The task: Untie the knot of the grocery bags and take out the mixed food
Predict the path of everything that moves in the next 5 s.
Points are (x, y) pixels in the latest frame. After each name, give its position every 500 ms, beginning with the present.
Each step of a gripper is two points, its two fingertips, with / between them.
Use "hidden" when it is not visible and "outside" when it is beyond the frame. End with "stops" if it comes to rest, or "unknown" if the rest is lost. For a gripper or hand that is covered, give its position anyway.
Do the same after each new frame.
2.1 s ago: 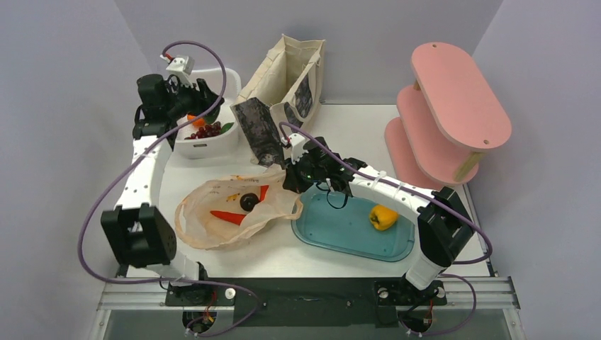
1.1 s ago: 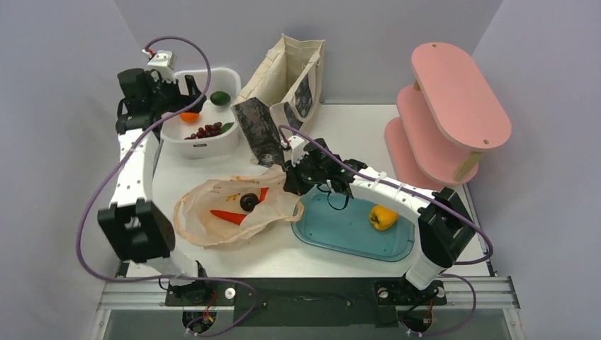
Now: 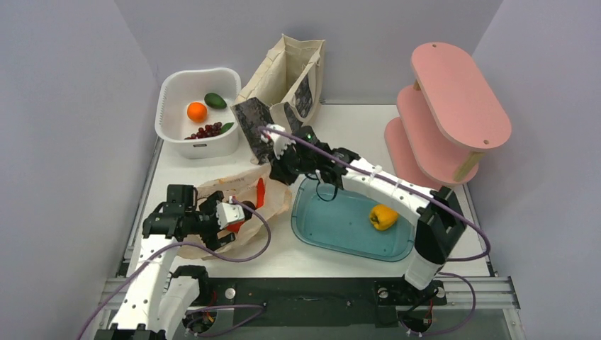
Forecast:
beige plastic grocery bag: (233, 209) (246, 219) (244, 212) (247, 212) (246, 212) (242, 210) (240, 210) (239, 209) stops
carrot with broad leaves: (230, 225) (237, 225) (231, 222) (228, 221) (228, 216) (241, 203) (278, 192) (335, 206) (341, 230) (346, 217) (345, 217)
robot's left gripper: (224, 212)/(231, 240) (230, 222)/(232, 252) (240, 204)/(240, 227) (242, 216)/(240, 236) (233, 202)/(236, 212) (238, 200)/(240, 211) (281, 185)/(281, 199) (341, 203)/(337, 215) (342, 187)/(337, 220) (276, 173)/(281, 210) (233, 203)/(238, 224)
robot's right gripper: (269, 178)/(270, 176) (291, 209)/(292, 207) (285, 198)/(286, 197) (285, 197)/(286, 196) (286, 194)/(287, 193) (286, 191)/(287, 189) (282, 189)/(283, 188) (279, 184)/(280, 183) (281, 190)/(282, 188) (279, 188)/(280, 187) (273, 192)/(274, 191)

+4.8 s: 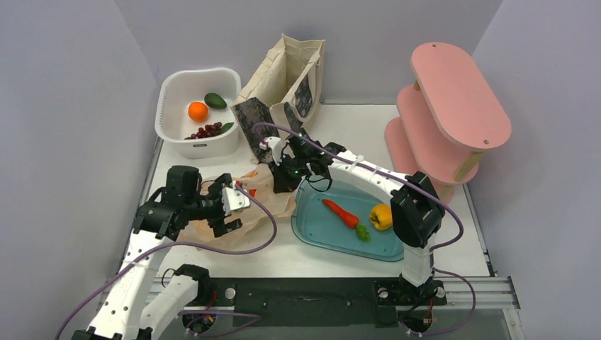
beige plastic grocery bag: (237, 209) (235, 207) (235, 202) (235, 200) (232, 196) (233, 196) (232, 193) (232, 188) (234, 178) (232, 177) (228, 178)
carrot with thin stems: (249, 195) (250, 196) (254, 195) (255, 194) (254, 191) (250, 189) (251, 187) (254, 184) stops
dark round fruit: hidden hidden hidden (242, 195) (243, 194) hidden hidden (244, 183) (251, 177) (251, 175) (246, 173)
robot's left gripper: (236, 195)/(243, 223) (232, 206)/(240, 223) (229, 189)/(244, 201) (230, 183)/(247, 194) (233, 193)/(252, 199) (239, 198)/(240, 199) (236, 186)/(249, 191) (240, 182)/(254, 182) (246, 178)/(261, 177) (253, 175)/(264, 175) (244, 170)/(254, 171)

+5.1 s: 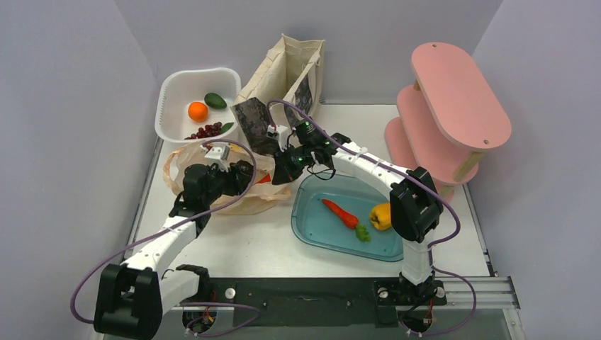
beige plastic grocery bag: (227, 178) (225, 178) (225, 178) (225, 178) (225, 178) (226, 181) (227, 184) (238, 189) (237, 195) (242, 193) (251, 188)
carrot with broad leaves: (345, 217) (345, 217) (345, 217) (345, 217) (345, 217) (345, 217) (345, 217) (345, 217) (345, 217) (350, 217) (362, 218)
carrot with thin stems: (258, 181) (259, 180) (259, 182) (258, 183) (258, 183) (258, 185) (258, 188) (254, 194) (250, 195) (255, 192) (261, 189)
dark round fruit: (243, 171) (247, 172) (192, 95) (195, 94) (221, 101) (227, 102) stops
teal plastic tray: (353, 220) (353, 220) (353, 220) (353, 220) (353, 220) (353, 220) (353, 220) (353, 220) (353, 220) (358, 220) (370, 220)
yellow bell pepper: (383, 217) (383, 217) (383, 217) (383, 217) (383, 217) (383, 217) (383, 217) (383, 217) (383, 217) (388, 218) (400, 220)
robot's left gripper: (240, 174)/(250, 176) (243, 174)/(252, 182) (191, 104)/(202, 102) (179, 92)/(193, 89) (186, 103)/(199, 103) (225, 161)/(235, 177) (240, 184)/(246, 193) (248, 188)/(253, 199) (240, 200)/(242, 210) (259, 179)/(264, 190) (254, 180)/(258, 190)
robot's right gripper: (273, 184)/(273, 183) (272, 181)/(273, 180) (273, 188)/(274, 187) (273, 190)/(273, 188) (272, 189)/(273, 187) (257, 178)/(258, 176) (271, 195)/(272, 194) (283, 206)/(283, 205) (285, 203)/(286, 202) (286, 204)/(286, 203) (293, 205)/(294, 204)

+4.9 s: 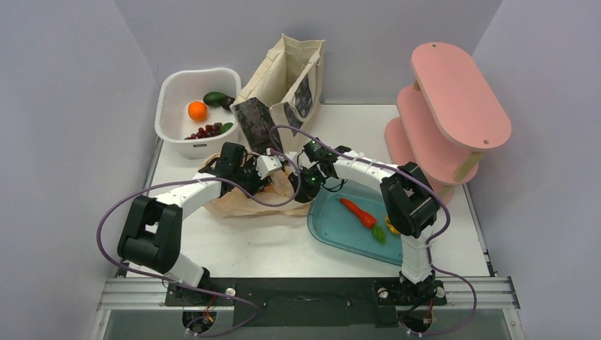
beige plastic grocery bag: (252, 188) (246, 190) (241, 193) (244, 199) (241, 202) (241, 200) (241, 198) (241, 198) (241, 200) (242, 204) (244, 205)
carrot with thin stems: (261, 189) hidden hidden hidden hidden (246, 194) (245, 194) (242, 194) (237, 196) (242, 198) (264, 164)
robot's left gripper: (257, 178)/(263, 190) (227, 190)/(230, 196) (245, 186)/(252, 199) (259, 200)/(259, 202) (259, 200)/(262, 211) (242, 192)/(250, 201) (245, 180)/(255, 187) (247, 190)/(253, 194) (239, 186)/(244, 193) (234, 207)/(236, 216) (257, 155)/(262, 162)
robot's right gripper: (295, 205)/(296, 204) (286, 202)/(286, 201) (280, 201)/(284, 197) (264, 193)/(278, 190) (268, 196)/(269, 196) (267, 195)/(268, 195) (266, 194)/(268, 194) (267, 193)/(268, 193) (269, 190)/(271, 189) stops

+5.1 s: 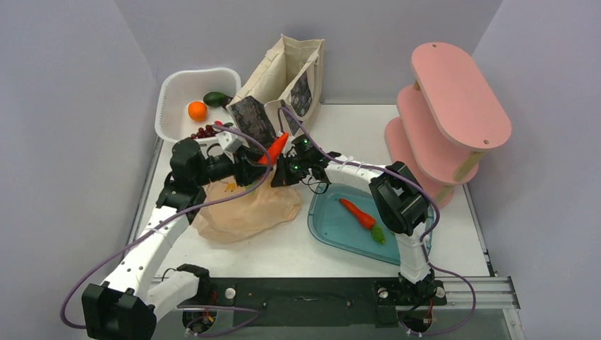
beige plastic grocery bag: (244, 205) (240, 205) (240, 205) (241, 204) (242, 204) (239, 203) (208, 206) (197, 210) stops
carrot with thin stems: (269, 155) (316, 203) (338, 218) (351, 215) (365, 232) stops
cream canvas tote bag: (279, 98) (279, 98) (279, 98) (279, 98) (279, 98) (280, 99) (280, 100) (281, 103) (281, 103) (282, 104) (286, 113)
robot's left gripper: (268, 158)/(273, 166) (315, 200)/(313, 211) (338, 215)/(335, 226) (350, 203)/(347, 217) (343, 190)/(341, 212) (217, 122)/(233, 138) (180, 172)/(196, 175) (213, 111)/(226, 125) (271, 70)/(281, 87) (285, 92)/(295, 103) (292, 130)/(292, 132)
robot's right gripper: (271, 186)/(273, 185) (268, 185)/(270, 184) (273, 185)/(274, 185) (276, 185)/(278, 185) (276, 186)/(277, 185) (269, 182)/(271, 182) (222, 185)/(233, 163) (265, 137)/(281, 121) (300, 101)/(322, 97) (320, 92)/(343, 90) (321, 91)/(342, 89)

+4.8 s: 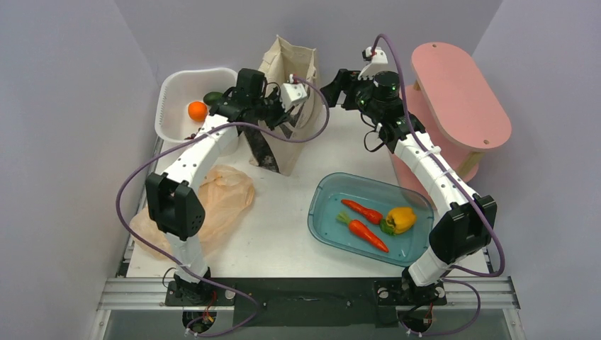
cream canvas tote bag: (284, 106) (290, 127) (295, 145) (295, 145) (296, 145) (296, 144) (292, 142) (290, 138) stops
robot's left gripper: (291, 117)/(292, 119) (298, 162)/(297, 165) (301, 167)/(301, 181) (281, 120)/(292, 135) (267, 123)/(279, 135) (266, 123)/(273, 129) (253, 115)/(255, 117) (253, 113)/(256, 115) (253, 112)/(256, 114) (249, 104)/(259, 111) (269, 101)/(277, 116)
robot's right gripper: (322, 90)/(344, 89) (304, 110)/(318, 104) (318, 156)/(328, 149) (314, 155)/(328, 146) (322, 163)/(336, 150) (327, 159)/(341, 141) (321, 153)/(330, 132) (324, 145)/(329, 128) (323, 144)/(326, 131) (317, 142)/(324, 130) (319, 135)/(329, 129)

